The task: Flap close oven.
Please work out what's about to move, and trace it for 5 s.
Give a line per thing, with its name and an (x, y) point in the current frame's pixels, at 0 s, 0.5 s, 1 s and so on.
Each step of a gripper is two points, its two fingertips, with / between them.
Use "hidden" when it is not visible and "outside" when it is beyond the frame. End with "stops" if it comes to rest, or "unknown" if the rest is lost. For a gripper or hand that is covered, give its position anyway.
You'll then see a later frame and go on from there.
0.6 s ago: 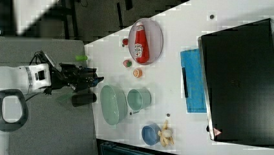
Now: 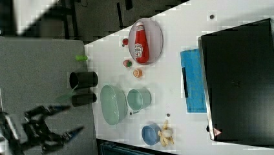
blue oven door with black handle: (194, 81) (194, 81) (194, 81) (194, 81) (194, 81) (194, 81) (194, 81) (194, 81) (196, 82) (198, 82) (199, 82)
black robot gripper: (83, 127)/(70, 107) (113, 108)/(103, 94) (143, 88)/(136, 81) (173, 69)/(169, 69) (186, 62)/(179, 66) (191, 60)/(183, 64) (193, 60)/(184, 63) (194, 59)/(186, 61) (196, 55)/(189, 57) (198, 52)/(191, 54) (200, 50)/(193, 53)

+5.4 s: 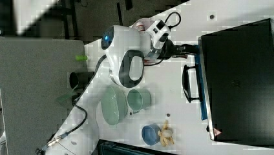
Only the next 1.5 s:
black robot gripper: (201, 50)/(194, 53) (163, 64)/(158, 64) (114, 85)/(109, 76) (83, 99)/(78, 82)

